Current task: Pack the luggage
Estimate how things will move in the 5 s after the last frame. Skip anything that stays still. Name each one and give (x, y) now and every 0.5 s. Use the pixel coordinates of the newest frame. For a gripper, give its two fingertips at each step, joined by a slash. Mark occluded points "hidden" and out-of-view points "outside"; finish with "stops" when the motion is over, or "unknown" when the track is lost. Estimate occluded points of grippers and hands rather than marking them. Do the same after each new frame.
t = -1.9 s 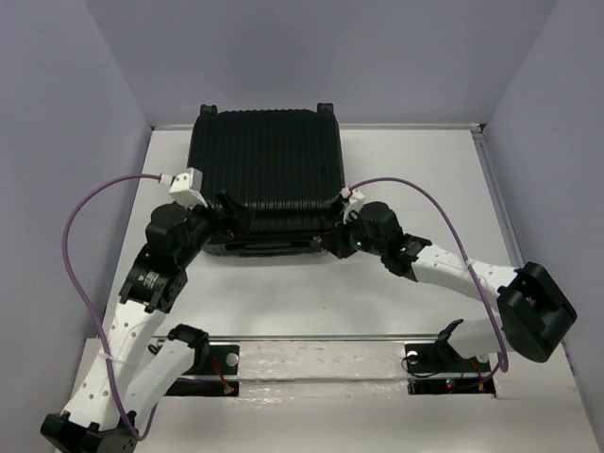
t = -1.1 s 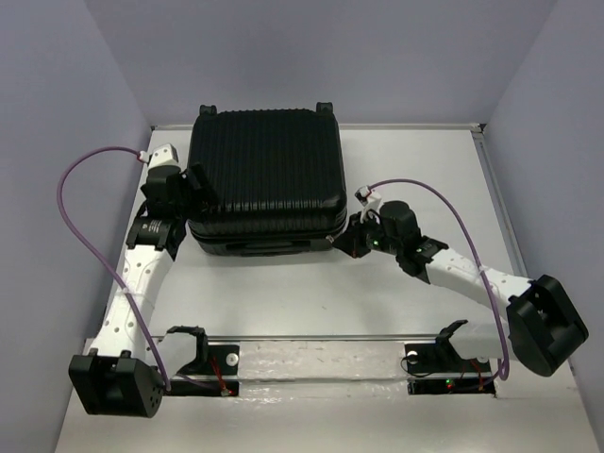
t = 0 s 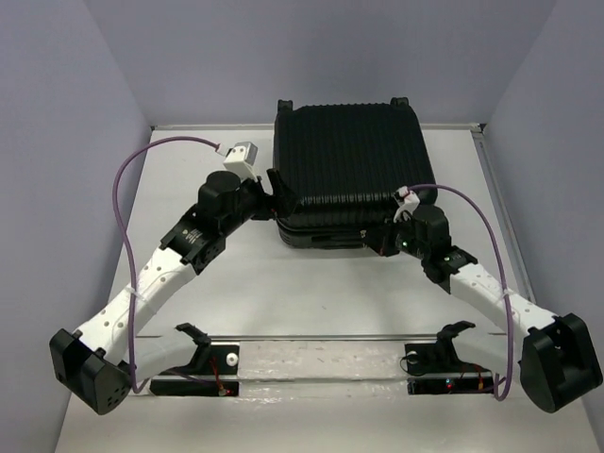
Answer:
black ribbed hard-shell suitcase: (352, 175) (346, 177) (350, 179) (351, 179) (336, 173) (311, 176) (306, 176) stops
robot's left gripper: (270, 196)/(298, 195) (270, 197)/(295, 193) (266, 198)/(292, 194) (262, 195)/(288, 192) (277, 214)/(302, 212) (298, 240)/(322, 240) (302, 210)/(327, 211) (295, 227)/(318, 232) (306, 257)/(328, 263) (309, 253)/(332, 259) (312, 241)/(336, 247)
robot's right gripper: (361, 239)/(361, 239) (328, 245)/(328, 245) (287, 257)/(307, 239) (419, 142)/(449, 152) (386, 130)/(406, 136) (321, 102)/(335, 106) (365, 123)/(370, 120) (364, 252)/(368, 249) (359, 240)/(363, 236) (353, 237)/(356, 233) (349, 237)/(350, 235)

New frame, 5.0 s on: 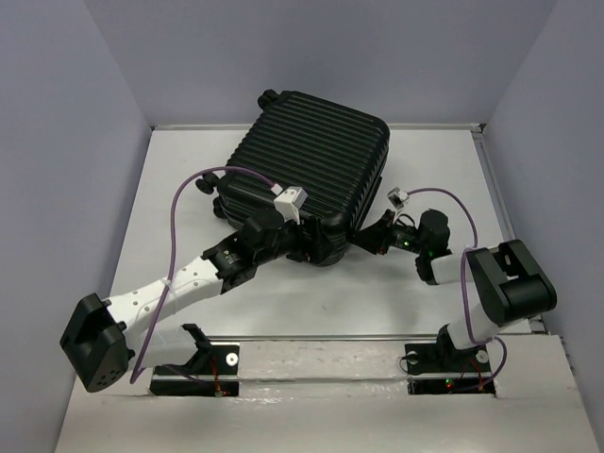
black ribbed hard-shell suitcase: (305, 176) (305, 173) (306, 170) (307, 166) (308, 165) (308, 165) (308, 165) (308, 165) (308, 165) (305, 166) (295, 165)
robot's left gripper: (312, 241)/(336, 247) (313, 238)/(338, 243) (328, 235)/(354, 237) (278, 176)/(301, 170) (197, 176)/(214, 156) (204, 169)/(218, 149) (209, 163)/(219, 144) (211, 161)/(217, 145) (215, 168)/(221, 149) (216, 165)/(220, 152) (212, 187)/(217, 177)
robot's right gripper: (349, 237)/(351, 234) (343, 243)/(343, 243) (323, 257)/(323, 257) (308, 250)/(308, 250) (309, 251)/(309, 251) (308, 252)/(308, 252) (308, 252)/(308, 252) (307, 252)/(307, 252) (306, 253)/(306, 253) (304, 253)/(304, 253) (264, 235)/(264, 235)

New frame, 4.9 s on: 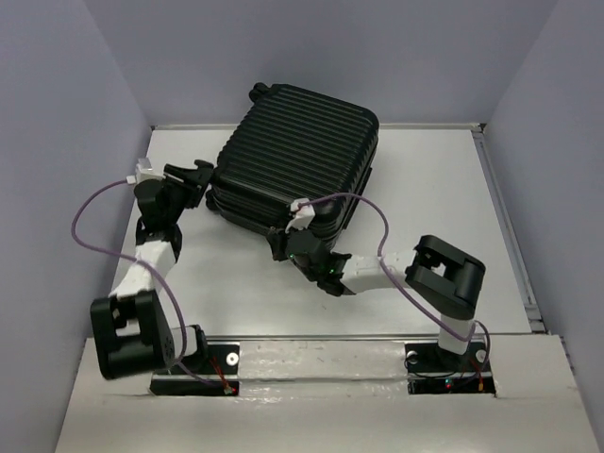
robot's left gripper: (208, 181)/(213, 170) (245, 221)/(245, 221) (199, 188)/(219, 173) (198, 183)/(219, 166) (207, 178)/(221, 162) (207, 178)/(218, 163) (217, 198)/(217, 198) (198, 190)/(215, 171) (209, 186)/(220, 165) (209, 179)/(216, 156) (212, 172)/(214, 160)
robot's right gripper: (266, 236)/(266, 236) (312, 231)/(312, 231) (328, 247)/(347, 240) (329, 245)/(352, 236) (329, 250)/(352, 240) (334, 245)/(359, 236) (366, 205)/(393, 203) (358, 199)/(382, 196) (355, 208)/(378, 203) (354, 220)/(376, 215) (354, 222)/(377, 217)

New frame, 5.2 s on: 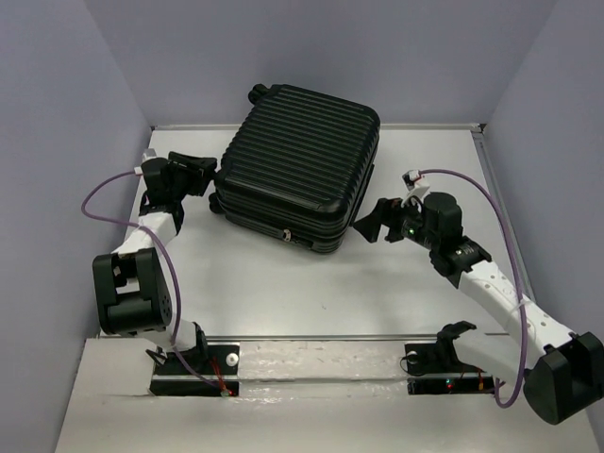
black ribbed hard-shell suitcase: (297, 168) (296, 176) (310, 185) stops
robot's left gripper: (212, 173)/(215, 159) (211, 195)/(214, 182) (248, 228)/(254, 219) (261, 236)/(269, 230) (261, 237)/(270, 231) (263, 237)/(271, 232) (263, 237)/(271, 233) (263, 238)/(272, 233) (281, 235)/(290, 231) (276, 237)/(285, 233) (276, 238)/(286, 234)
robot's right gripper: (354, 223)/(376, 218) (353, 192)/(376, 191) (329, 150)/(342, 149) (315, 137)/(331, 134) (363, 250)/(367, 248) (363, 246)/(371, 243) (359, 241)/(368, 237) (355, 241)/(355, 240) (255, 312)/(255, 312) (325, 255)/(335, 251) (335, 261)/(349, 256)

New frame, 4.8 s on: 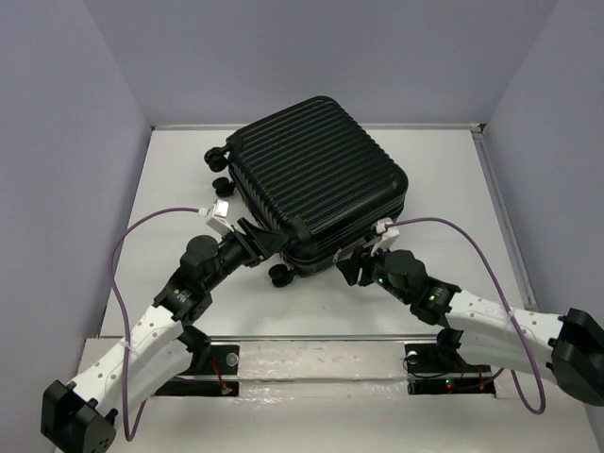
robot's left gripper: (276, 238)/(286, 234) (277, 239)/(286, 234) (277, 239)/(286, 234) (280, 239)/(289, 235) (284, 239)/(293, 233) (285, 242)/(294, 237) (303, 246)/(311, 242) (319, 250)/(327, 247) (326, 250)/(334, 248) (330, 246)/(338, 243) (329, 246)/(338, 243)
robot's right gripper: (337, 261)/(350, 256) (332, 261)/(345, 256) (333, 254)/(336, 252) (314, 267)/(316, 266) (243, 303)/(243, 303) (293, 281)/(296, 279) (314, 278)/(328, 275) (321, 273)/(335, 273) (332, 268)/(335, 268) (316, 261)/(316, 261) (310, 263)/(314, 263)

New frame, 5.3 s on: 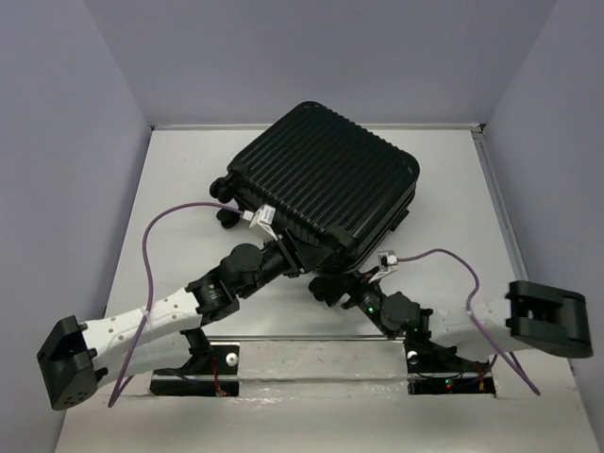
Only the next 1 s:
robot's left gripper: (320, 250)/(329, 248) (297, 213)/(318, 215) (204, 212)/(233, 213)
robot's right gripper: (315, 275)/(333, 272) (340, 265)/(362, 261) (403, 233)/(426, 228)

